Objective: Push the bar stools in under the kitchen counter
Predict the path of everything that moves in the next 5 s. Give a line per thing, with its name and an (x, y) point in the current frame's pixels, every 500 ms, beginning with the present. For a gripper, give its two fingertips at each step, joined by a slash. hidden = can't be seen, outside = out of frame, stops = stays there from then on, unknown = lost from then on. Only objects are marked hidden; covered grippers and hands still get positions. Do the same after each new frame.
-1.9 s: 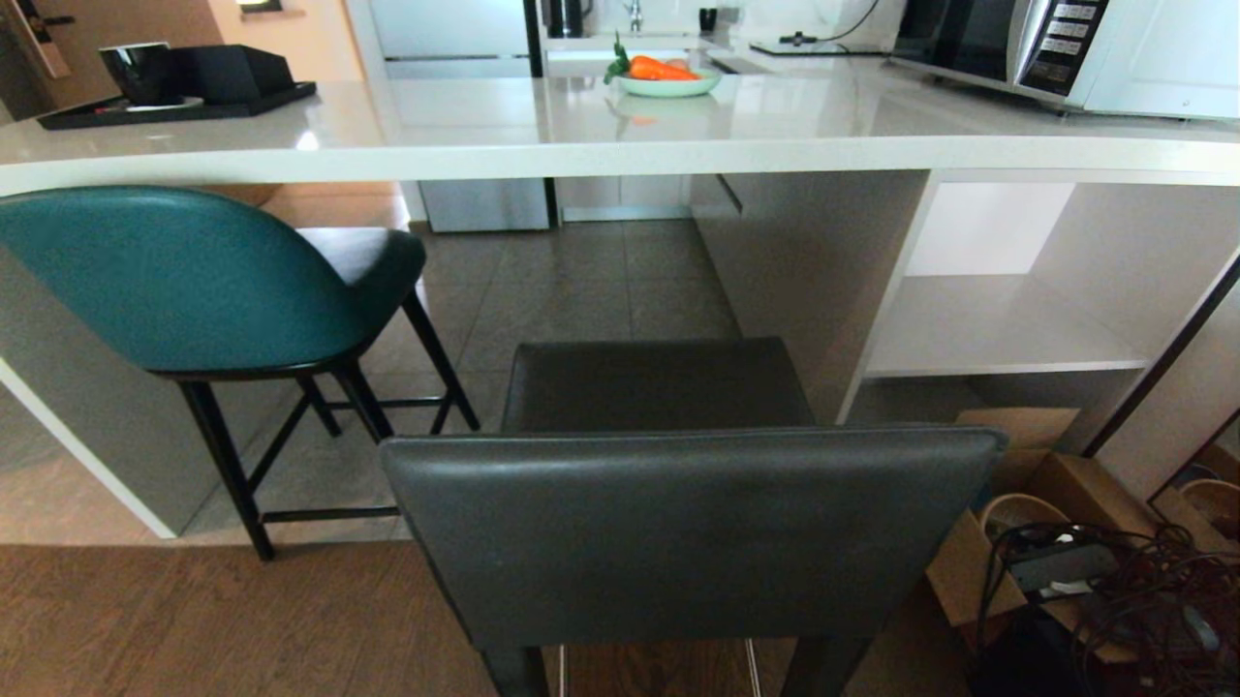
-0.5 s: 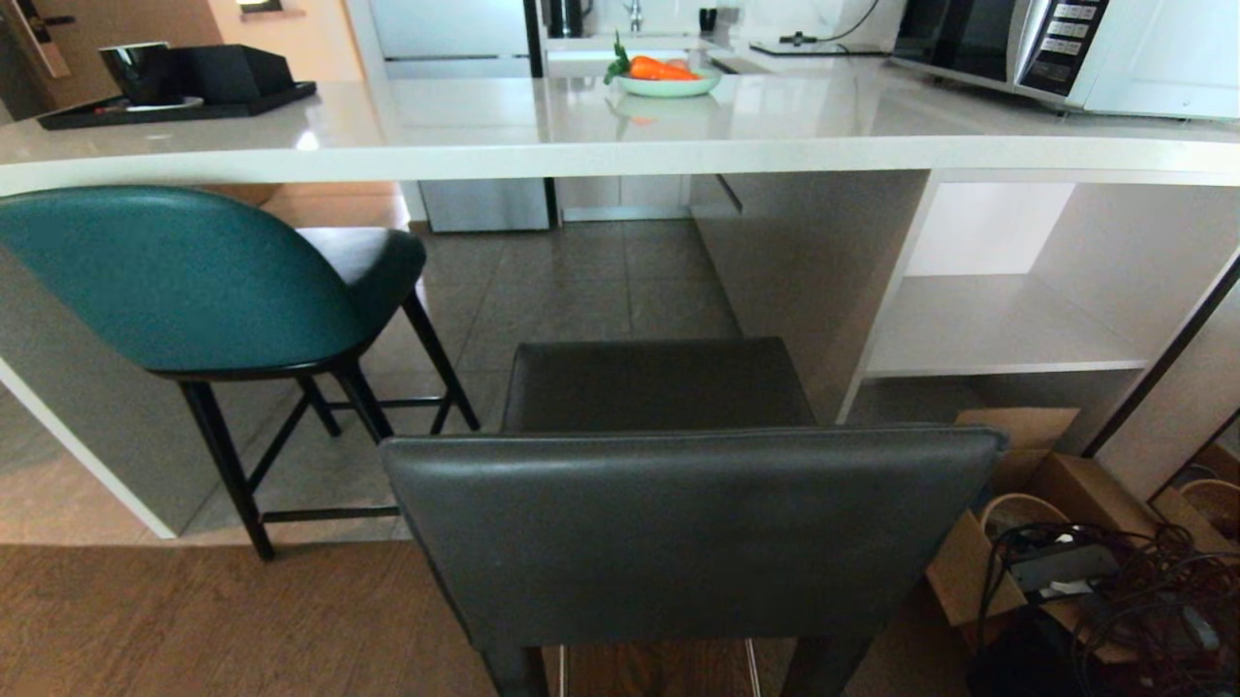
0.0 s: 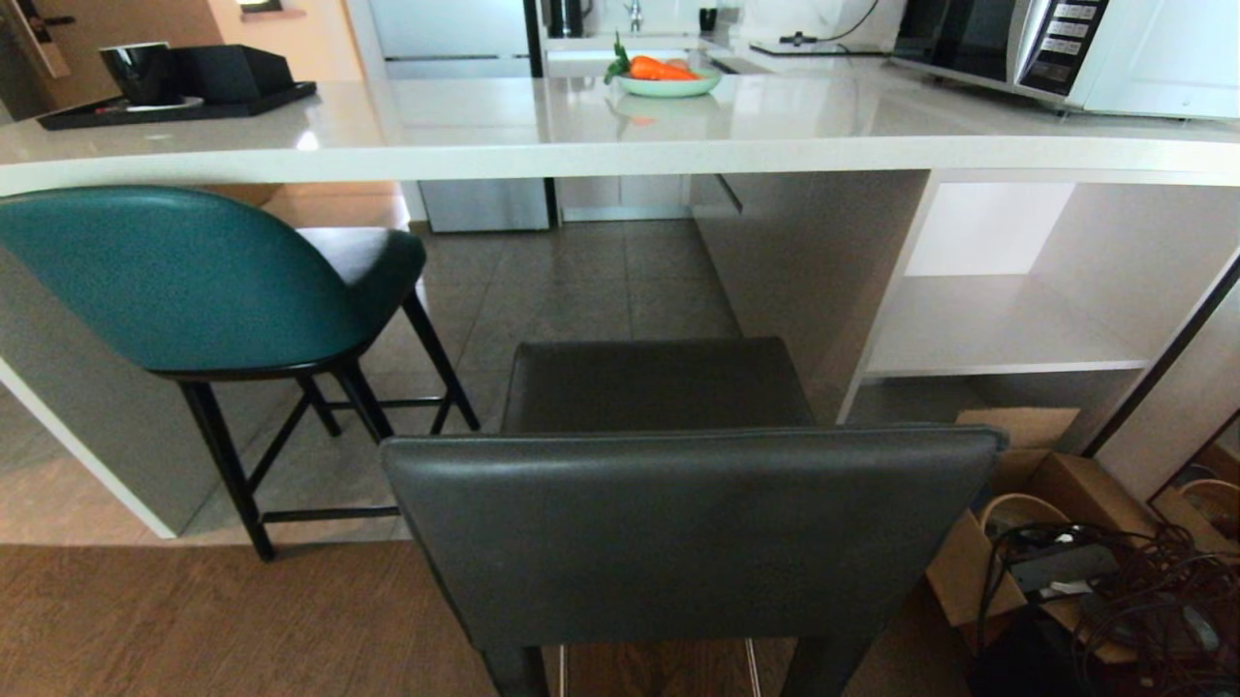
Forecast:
teal bar stool: (262, 339) (262, 339) (262, 339) (262, 338) (264, 328) (269, 320) (267, 321) (265, 322) (270, 323) (296, 320) (336, 318)

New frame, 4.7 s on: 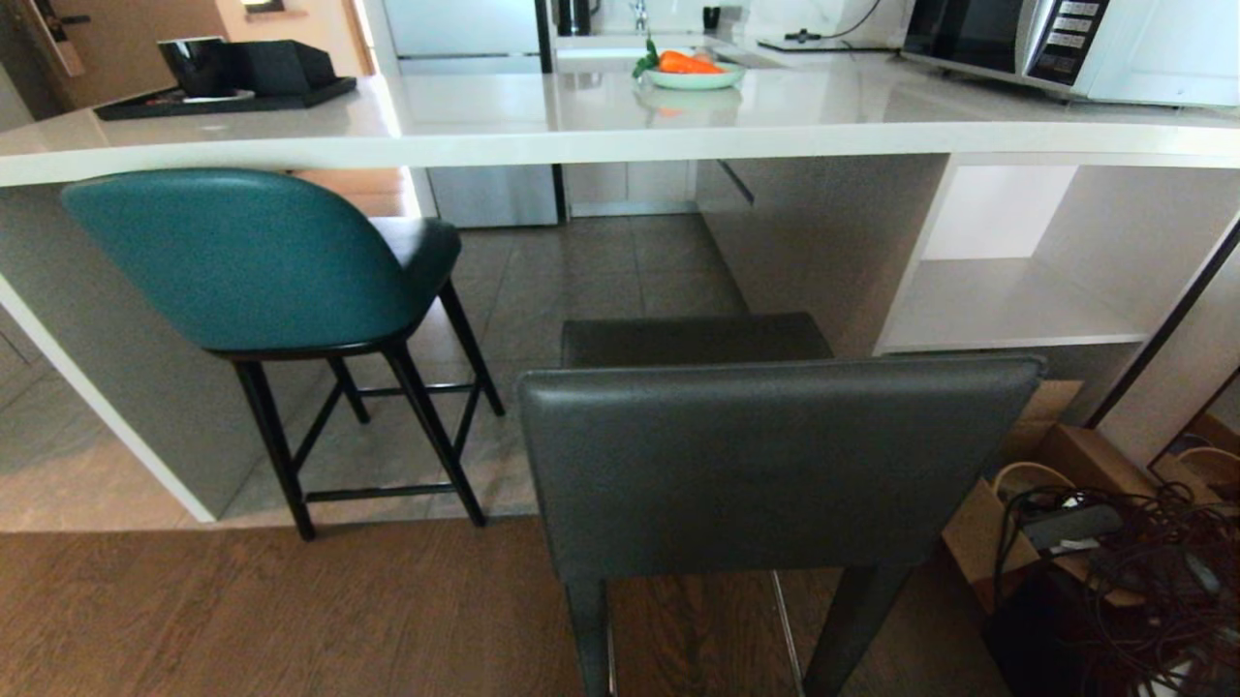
teal bar stool: (304, 319) (352, 317) (401, 315) (457, 314) (514, 314) (578, 314) (631, 312) (649, 311) (652, 324) (660, 363) (669, 414)

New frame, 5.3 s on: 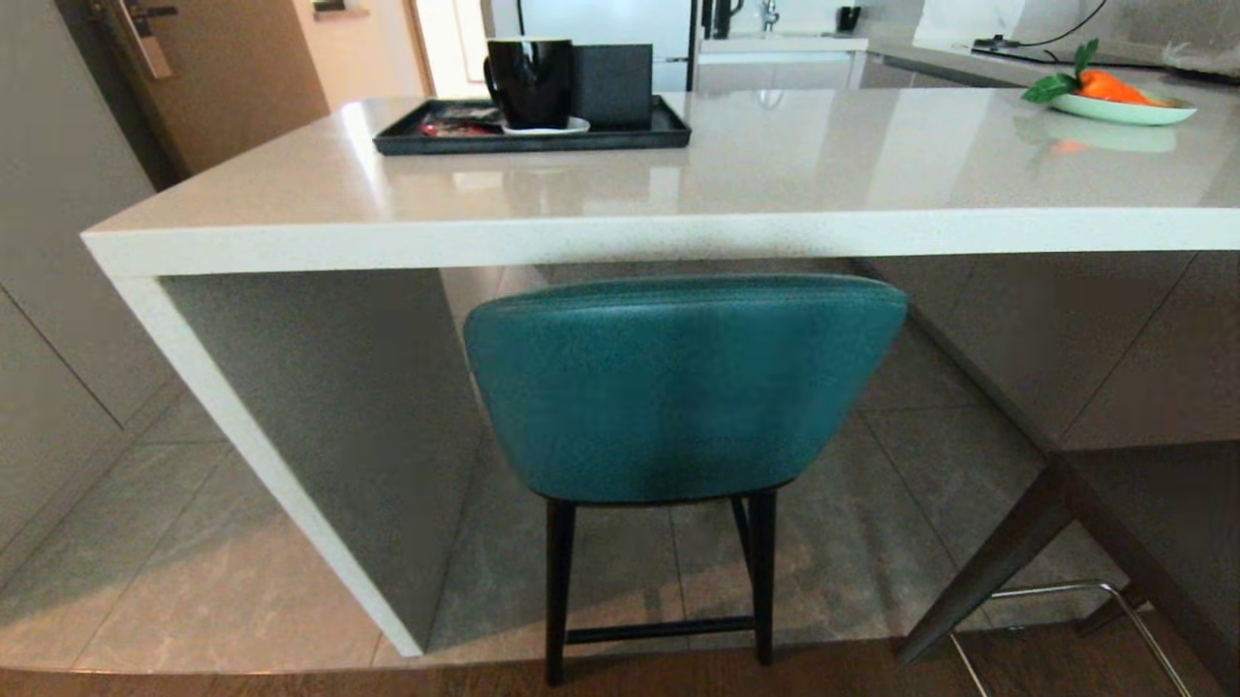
teal bar stool: (674, 447) (692, 514) (713, 556) (713, 553) (713, 552) (713, 550) stops
robot's left gripper: outside outside outside outside outside outside outside outside outside (202, 553)/(205, 554) (294, 523)/(297, 524)

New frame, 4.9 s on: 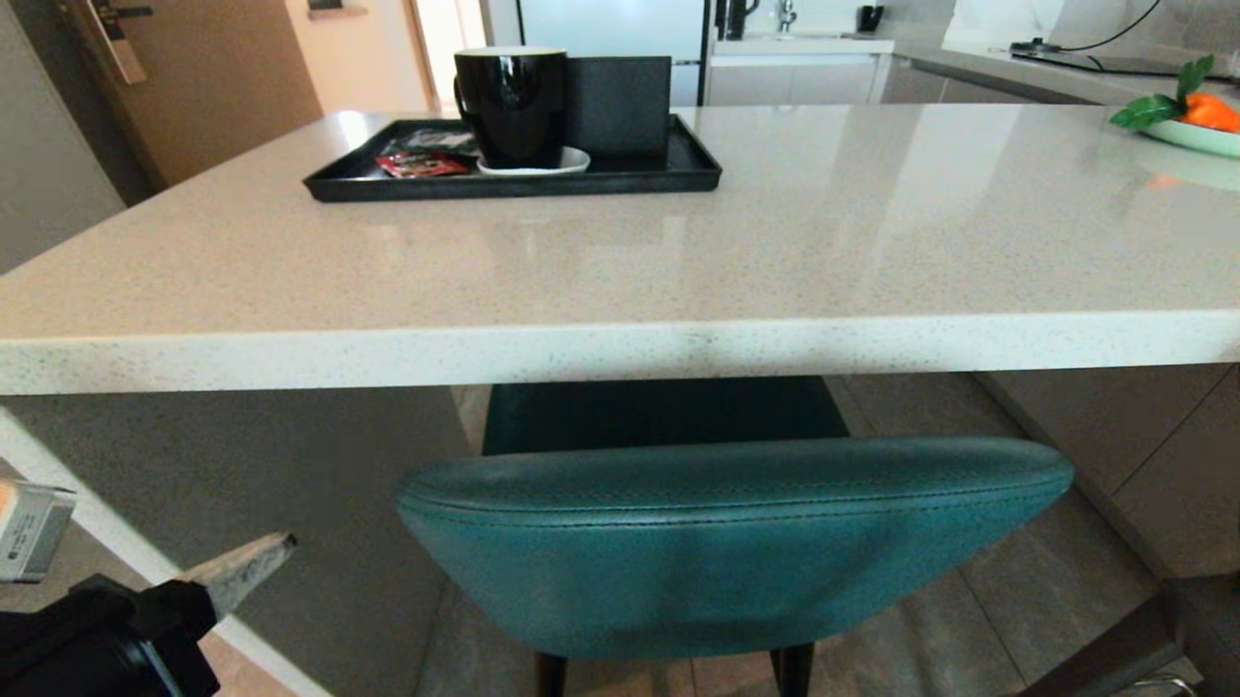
teal bar stool: (713, 542) (713, 541) (713, 540) (714, 529) (717, 510) (717, 507) stops
robot's left gripper: (288, 532)/(290, 533) (313, 498)/(316, 498) (310, 496)/(313, 497) (309, 496)/(311, 497) (308, 496)/(310, 496) (328, 505)/(330, 506) (373, 473)/(375, 474) (407, 477)/(409, 478) (408, 474)/(410, 475) (439, 497)/(441, 498) (463, 509)/(466, 510)
robot's right gripper: outside outside outside outside outside (1222, 595)/(1226, 594) (1153, 496)/(1156, 496) (1085, 456)/(1088, 455) (1046, 465)/(1049, 464) (1027, 454)/(1030, 453) (1007, 457)/(1010, 455)

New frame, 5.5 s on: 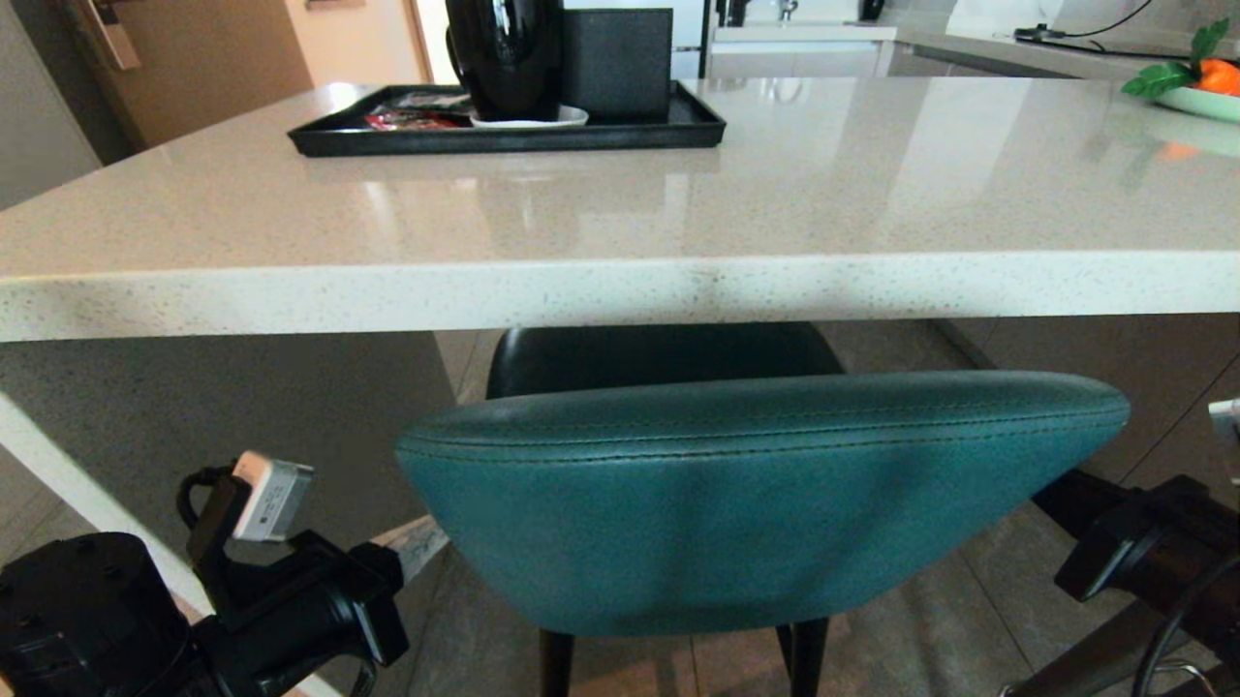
robot's left gripper: (464, 520)/(467, 521) (426, 497)/(428, 498) (447, 505)/(449, 506) (457, 460)/(460, 460) (471, 439)/(473, 439) (502, 456)/(504, 457) (501, 464)/(504, 465) (497, 468)/(500, 469) (495, 475)/(497, 476) stops
robot's right gripper: (1004, 464)/(1006, 463) (1020, 462)/(1023, 461) (1067, 442)/(1070, 441) (1016, 404)/(1019, 403) (966, 416)/(969, 415) (949, 426)/(952, 425) (930, 437)/(933, 436) stops

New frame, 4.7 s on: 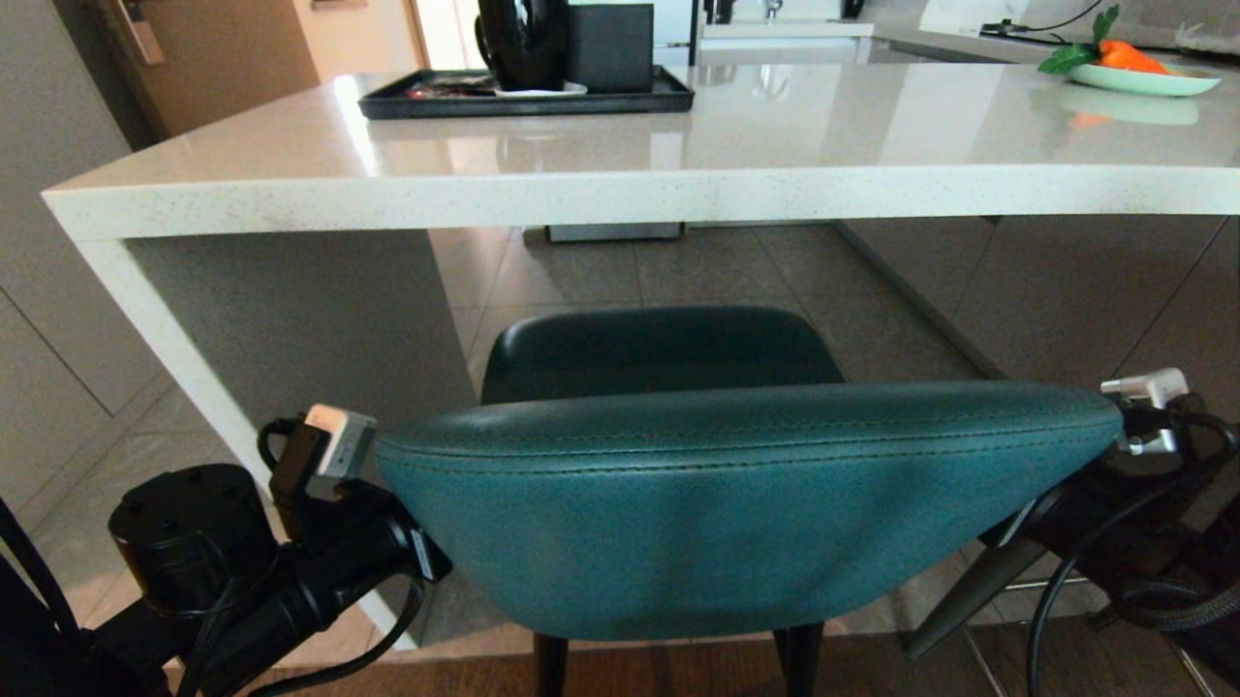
robot's left gripper: (494, 475)/(496, 476) (490, 475)/(492, 476) (490, 473)/(493, 474) (491, 473)/(493, 474) (491, 472)/(493, 473) (458, 483)/(460, 484) (390, 480)/(392, 481) (335, 463)/(337, 463) (161, 374)/(163, 374) outside outside
robot's right gripper: (927, 438)/(930, 437) (927, 438)/(930, 437) (927, 436)/(929, 435) (927, 437)/(929, 436) (928, 438)/(930, 436) (959, 441)/(961, 440) (1057, 445)/(1060, 445) (1113, 429)/(1115, 428) outside outside outside

